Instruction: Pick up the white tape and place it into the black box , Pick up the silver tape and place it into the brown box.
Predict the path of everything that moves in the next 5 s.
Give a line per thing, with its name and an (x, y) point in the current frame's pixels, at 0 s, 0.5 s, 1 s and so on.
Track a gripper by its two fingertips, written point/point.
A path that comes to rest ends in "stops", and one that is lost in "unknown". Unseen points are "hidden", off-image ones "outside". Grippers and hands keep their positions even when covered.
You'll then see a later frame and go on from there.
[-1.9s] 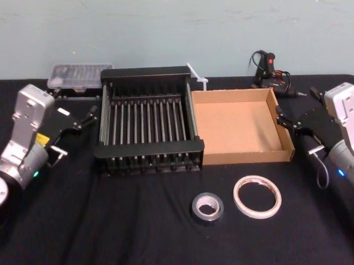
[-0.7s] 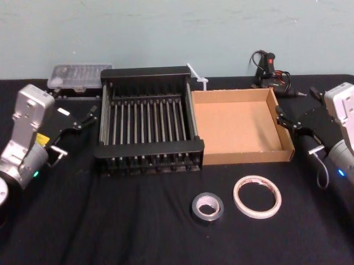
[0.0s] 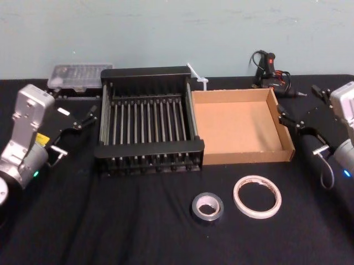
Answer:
robot's right gripper: (282, 106)/(315, 89) (285, 116)/(317, 99) (274, 140)/(305, 121) (266, 165)/(294, 145) (262, 177)/(288, 159) (258, 185)/(283, 167) (256, 189)/(280, 172) stops

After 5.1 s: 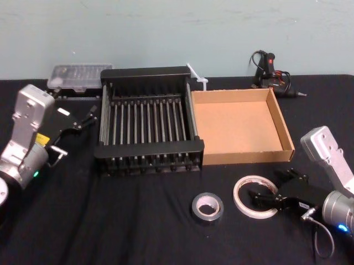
white tape roll: (257, 197) (257, 197) (257, 197) (255, 198) (254, 194) (250, 181) (250, 150) (238, 127) (216, 116) (199, 110) (189, 109)
robot's right gripper: (254, 191)/(279, 173) (257, 188)/(274, 176) (265, 184)/(270, 180) (266, 183)/(269, 181) (265, 182)/(268, 180) (261, 166)/(264, 164) (261, 135)/(264, 133) (249, 113)/(252, 111) (227, 100)/(230, 98) (204, 94)/(206, 92) (185, 91)/(188, 89)

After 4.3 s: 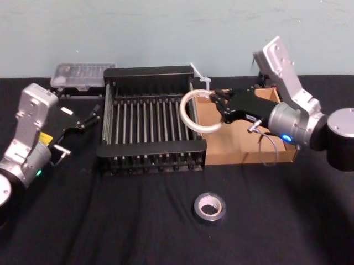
white tape roll: (202, 111) (193, 110) (183, 108) (174, 107) (167, 130) (164, 135) stops
robot's right gripper: (212, 96)/(215, 93) (191, 92)/(193, 89) (181, 90)/(184, 88) (181, 90)/(184, 88) (177, 94)/(187, 84) (171, 98)/(191, 79) (171, 99)/(194, 78) (187, 98)/(210, 77) (209, 123)/(232, 100) (212, 162)/(233, 137) (210, 184)/(229, 159)

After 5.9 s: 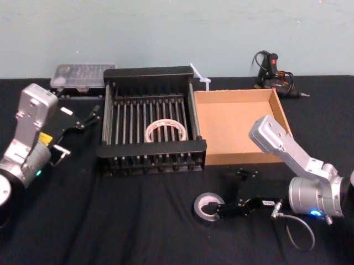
silver tape roll: (210, 209) (210, 209) (210, 209) (210, 209) (210, 209) (211, 208) (212, 208) (215, 200) (225, 174) (236, 144) (240, 128)
robot's right gripper: (210, 204)/(227, 178) (208, 206)/(225, 181) (205, 207)/(222, 182) (205, 208)/(221, 182) (206, 204)/(219, 185) (212, 198)/(216, 191) (213, 197)/(216, 192) (213, 194)/(216, 189) (228, 163)/(231, 159) (245, 130)/(249, 127) (247, 117)/(252, 115)

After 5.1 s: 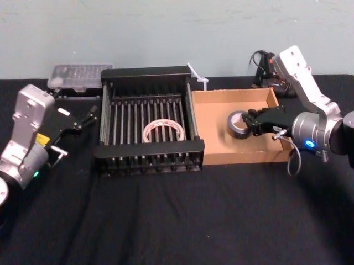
silver tape roll: (241, 125) (240, 124) (239, 133) (239, 136) stops
robot's right gripper: (247, 116)/(252, 114) (247, 115)/(252, 113) (242, 117)/(254, 111) (236, 121)/(260, 108) (236, 121)/(261, 108) (250, 99)/(280, 85) (270, 104)/(304, 91) (275, 109)/(309, 98) stops

